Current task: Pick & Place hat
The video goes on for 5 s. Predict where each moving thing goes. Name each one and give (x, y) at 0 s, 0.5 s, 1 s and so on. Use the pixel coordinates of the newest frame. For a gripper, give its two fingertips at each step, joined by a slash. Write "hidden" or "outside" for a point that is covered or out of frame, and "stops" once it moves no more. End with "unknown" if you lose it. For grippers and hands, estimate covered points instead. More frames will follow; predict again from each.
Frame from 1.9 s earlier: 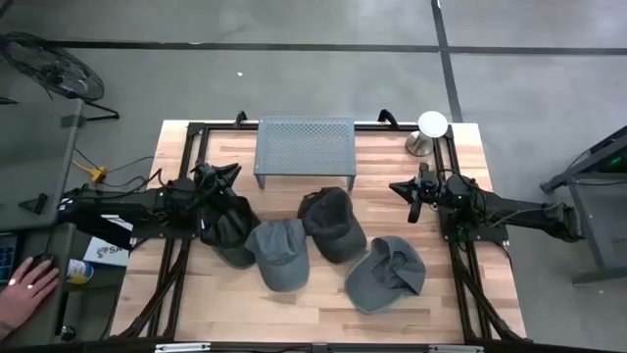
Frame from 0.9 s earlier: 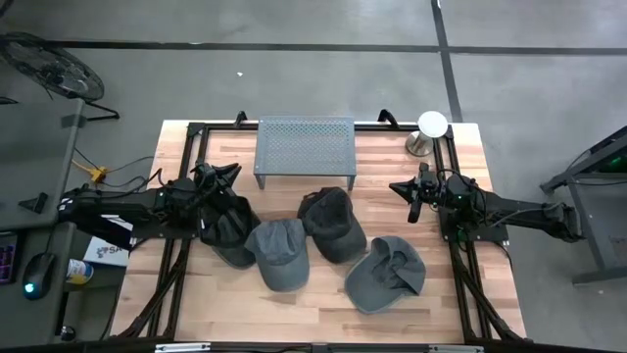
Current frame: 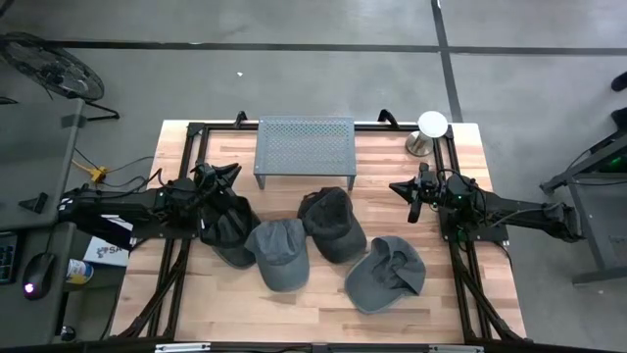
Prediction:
robot's right gripper: (389, 185)/(389, 185) (389, 185)/(389, 185) (389, 185)/(389, 185) (389, 185)/(389, 185) (387, 193)/(387, 193) (396, 181)/(396, 181) (391, 174)/(392, 173) (395, 185)/(401, 180) (395, 220)/(399, 211) (391, 237)/(392, 227) (398, 243)/(399, 234)

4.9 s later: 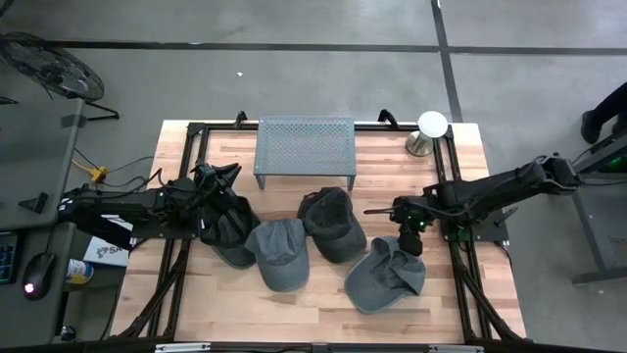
gray baseball cap: (385, 275) (385, 275) (385, 275) (385, 274) (384, 274) (382, 272) (380, 268) (381, 258) (376, 236) (369, 225) (365, 218)
robot's right gripper: (397, 242)/(398, 233) (399, 246)/(401, 237) (400, 246)/(403, 239) (395, 249)/(397, 242) (395, 247)/(396, 244) (391, 245)/(391, 245) (388, 241)/(388, 240) (387, 233)/(387, 233) (381, 221)/(381, 221) (375, 210)/(375, 210) (365, 183)/(365, 183)

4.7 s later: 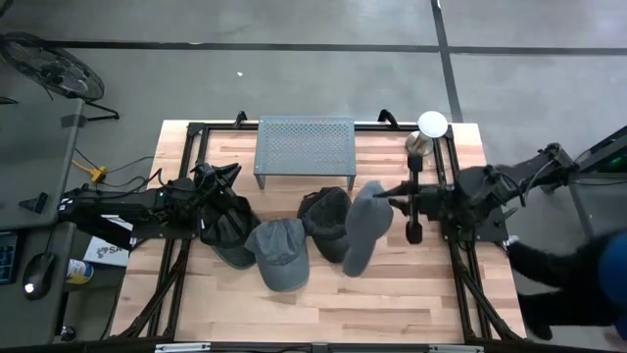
gray baseball cap: (367, 225) (364, 214) (361, 204) (359, 199) (370, 199) (382, 198) (386, 197) (381, 190) stops
robot's left gripper: (239, 166)/(242, 168) (239, 166)/(242, 168) (245, 170)/(247, 173) (251, 170)/(251, 177) (290, 173)/(288, 185) (326, 176)/(318, 188) (352, 164)/(344, 177) (357, 149)/(355, 163) (357, 151)/(354, 173) (357, 148)/(355, 170) (360, 153)/(357, 175)
robot's right gripper: (371, 198)/(371, 198) (365, 178)/(365, 178) (365, 173)/(365, 173) (365, 173)/(365, 173) (369, 179)/(369, 179) (394, 184)/(394, 184) (391, 170)/(391, 170) (379, 158)/(379, 158) (383, 163)/(383, 163) stops

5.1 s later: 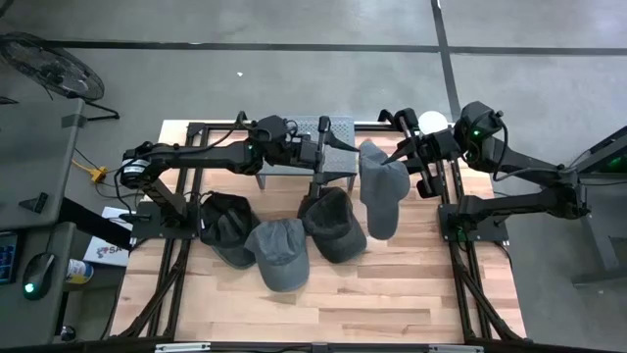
gray baseball cap: (383, 187) (382, 193) (379, 196) (379, 191) (377, 187) (353, 176) (344, 156) (337, 160) (333, 164) stops
robot's left gripper: (361, 152)/(358, 174) (365, 155)/(361, 177) (365, 157)/(363, 174) (364, 167)/(363, 169) (360, 165)/(359, 167) (343, 150)/(343, 152) (336, 138)/(337, 139) (329, 143)/(329, 144) (329, 147)/(330, 148) stops
robot's right gripper: (381, 165)/(381, 165) (379, 168)/(379, 168) (377, 169)/(377, 169) (376, 167)/(376, 167) (376, 147)/(375, 143) (390, 152)/(390, 136) (373, 150)/(374, 137) (353, 155)/(354, 139) (340, 149)/(343, 133) (337, 152)/(337, 136) (332, 148)/(330, 132)

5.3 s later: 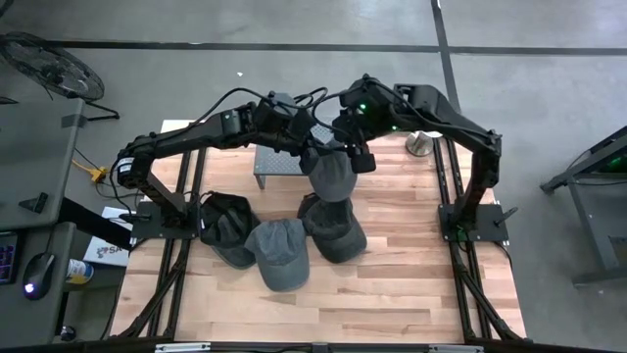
gray baseball cap: (331, 165) (331, 166) (331, 165) (331, 164) (331, 163) (327, 157) (325, 142) (331, 146) (329, 141) stops
robot's left gripper: (330, 150)/(331, 151) (332, 149)/(332, 150) (332, 149)/(333, 150) (332, 149)/(333, 150) (328, 143)/(329, 150) (299, 137)/(299, 145) (284, 149)/(284, 157) (272, 153)/(273, 160) (267, 157)/(268, 164) stops
robot's right gripper: (334, 149)/(332, 133) (336, 161)/(333, 147) (333, 165)/(332, 156) (332, 160)/(332, 159) (332, 158)/(332, 157) (330, 144)/(330, 144) (332, 128)/(332, 128) (334, 131)/(334, 131) (333, 121)/(333, 121) stops

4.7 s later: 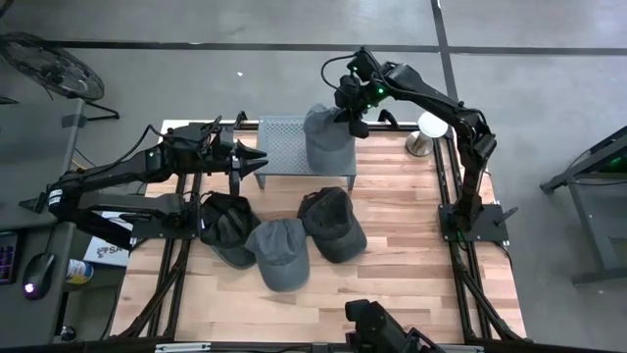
robot's left gripper: (267, 155)/(268, 161) (267, 154)/(268, 161) (267, 154)/(268, 161) (267, 154)/(268, 161) (267, 154)/(268, 161) (267, 154)/(268, 161) (268, 158)/(268, 165) (268, 161)/(268, 168) (268, 164)/(268, 171) (268, 169)/(268, 175) (267, 173)/(267, 179)
robot's right gripper: (334, 119)/(334, 119) (333, 119)/(333, 119) (332, 118)/(332, 116) (332, 121)/(332, 118) (334, 122)/(333, 112) (337, 112)/(337, 101) (352, 107)/(354, 96) (363, 139)/(367, 130) (361, 184)/(362, 173) (356, 224)/(354, 212) (347, 258)/(345, 247)

